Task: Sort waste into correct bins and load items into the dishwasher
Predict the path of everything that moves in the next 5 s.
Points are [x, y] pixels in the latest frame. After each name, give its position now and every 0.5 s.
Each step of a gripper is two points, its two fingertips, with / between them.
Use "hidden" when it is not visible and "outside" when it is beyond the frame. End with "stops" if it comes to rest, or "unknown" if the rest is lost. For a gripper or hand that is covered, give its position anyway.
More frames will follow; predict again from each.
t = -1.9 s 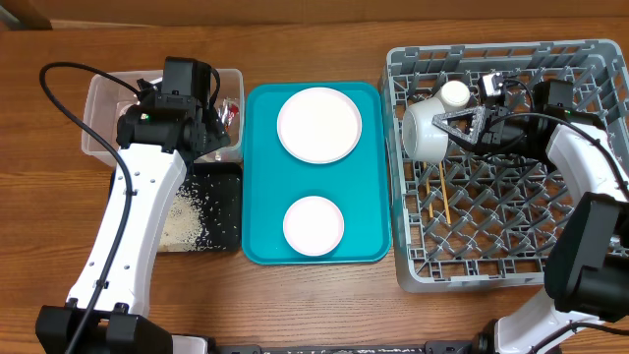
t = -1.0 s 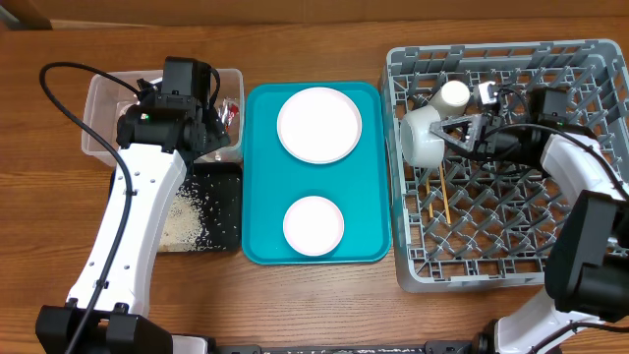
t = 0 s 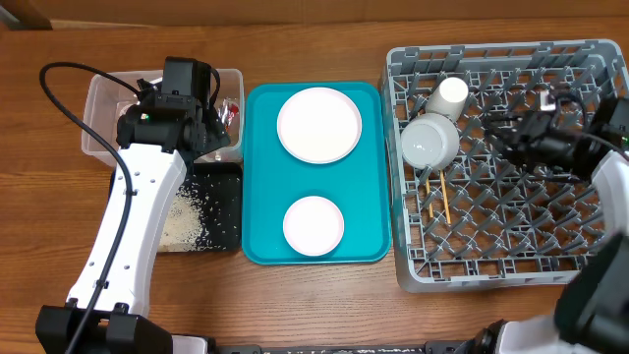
small pink bowl: [313, 225] [313, 225] [313, 225] [318, 221] [322, 216] [326, 214] hidden hidden [325, 200] [398, 163] [411, 180]
robot's right gripper: [477, 121]/[480, 130] [358, 180]/[373, 172] [284, 251]/[293, 244] [287, 251]/[294, 246] [287, 246]/[300, 238] [278, 229]/[290, 222] [304, 232]/[315, 226] [314, 235]/[317, 234] [307, 203]/[307, 203] [398, 155]/[398, 155] [430, 180]/[430, 180]

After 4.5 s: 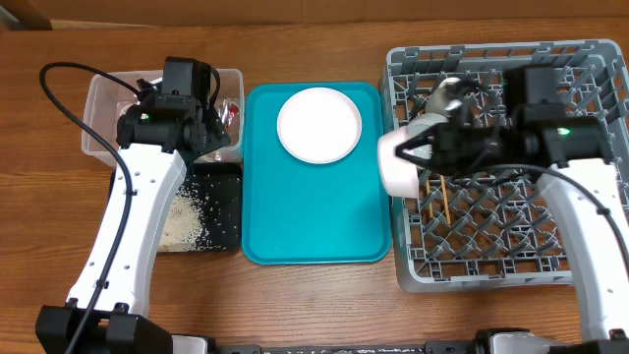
small pink bowl: [398, 163] [411, 180] [423, 198] [431, 226] [433, 238] stops
pale pink plate: [319, 125] [319, 125] [319, 125] [319, 125] [319, 125] [319, 125] [319, 125] [319, 125] [309, 151] [302, 169] [302, 169]
robot's right gripper: [398, 155]/[398, 155] [430, 180]/[430, 180] [436, 192]/[436, 193] [450, 197]/[456, 205] [486, 158]/[497, 168] [394, 132]/[416, 129] [328, 128]/[339, 125] [308, 149]/[320, 145] [291, 199]/[306, 195] [283, 184]/[299, 180] [318, 152]/[337, 145]

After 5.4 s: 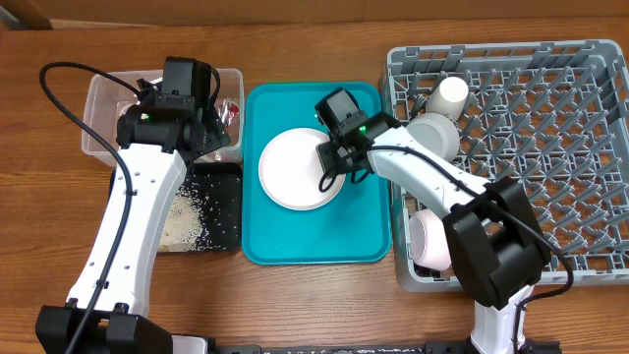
pale pink plate: [302, 169] [301, 178] [309, 183] [442, 94] [511, 99] [516, 132] [512, 136] [504, 137] [492, 153] [487, 160] [486, 159]
robot's right gripper: [327, 166]/[349, 158] [337, 174]/[347, 171] [349, 167]/[349, 167] [481, 84]/[481, 84] [569, 127]/[570, 127] [547, 156]/[547, 156] [542, 154]/[542, 154] [541, 149]/[542, 149] [520, 148]/[541, 144] [499, 121]/[558, 115] [412, 106]/[471, 97]

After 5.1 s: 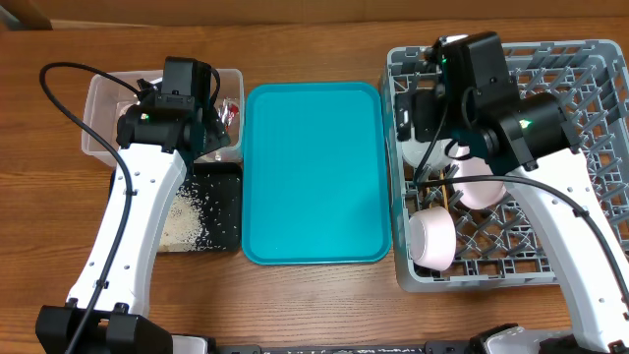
robot's right gripper: [396, 115]/[452, 105] [382, 121]/[434, 110] [381, 122]/[434, 110] [382, 122]/[435, 110] [477, 117]/[552, 102] [485, 214]/[548, 204] [462, 194]/[518, 176] [453, 196]/[502, 187] [445, 202]/[491, 197] stops

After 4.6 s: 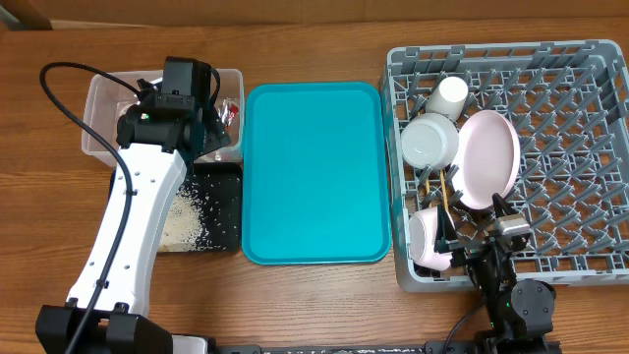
robot's left gripper: [155, 155]/[205, 134] [155, 155]/[205, 134] [155, 155]/[205, 134] [137, 151]/[191, 124] [79, 185]/[140, 146] [67, 304]/[130, 266] [109, 241]/[161, 216] [150, 202]/[192, 193] [178, 213]/[214, 199] [173, 209]/[225, 207] [167, 209]/[221, 208]

